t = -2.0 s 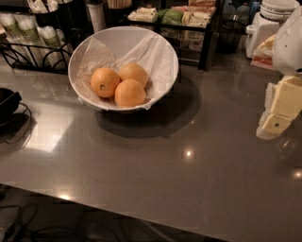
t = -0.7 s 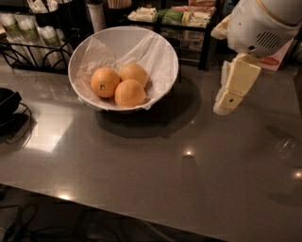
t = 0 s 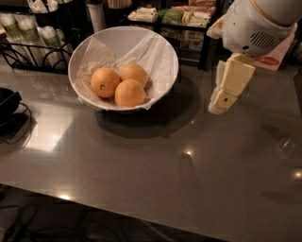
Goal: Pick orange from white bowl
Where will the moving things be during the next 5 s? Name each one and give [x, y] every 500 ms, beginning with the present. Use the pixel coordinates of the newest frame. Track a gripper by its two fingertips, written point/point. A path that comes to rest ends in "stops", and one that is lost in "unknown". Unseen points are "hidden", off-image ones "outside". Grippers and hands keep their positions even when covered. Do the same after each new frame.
robot gripper: [213, 110]/[208, 34] [180, 101]/[180, 32] [154, 92]/[158, 29] [152, 93]/[155, 31] [143, 93]/[147, 34] [131, 93]/[137, 39] [124, 93]/[130, 40] [115, 97]/[117, 44] [111, 98]/[113, 45] [109, 95]/[109, 52] [106, 93]/[106, 58]

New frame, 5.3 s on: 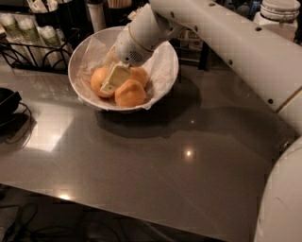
robot gripper: [104, 91]/[104, 63] [104, 91]/[103, 64] [105, 92]/[103, 64] [104, 97]/[104, 53] [103, 98]/[103, 52] [102, 97]/[102, 55] [101, 98]/[102, 59] [101, 98]/[102, 62] [101, 99]/[101, 66] stops

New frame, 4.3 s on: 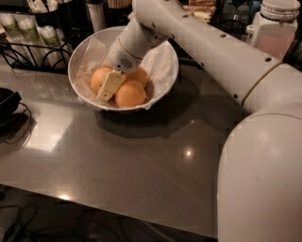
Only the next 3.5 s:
orange: [105, 83] [105, 83] [105, 82] [105, 82] [105, 80] [108, 75] [115, 65] [122, 55]
robot gripper: [101, 99]/[101, 68] [101, 99]/[101, 68] [101, 97]/[101, 69] [101, 97]/[101, 70] [101, 96]/[102, 68] [103, 92]/[104, 63] [110, 83]/[111, 53] [117, 74]/[118, 43]

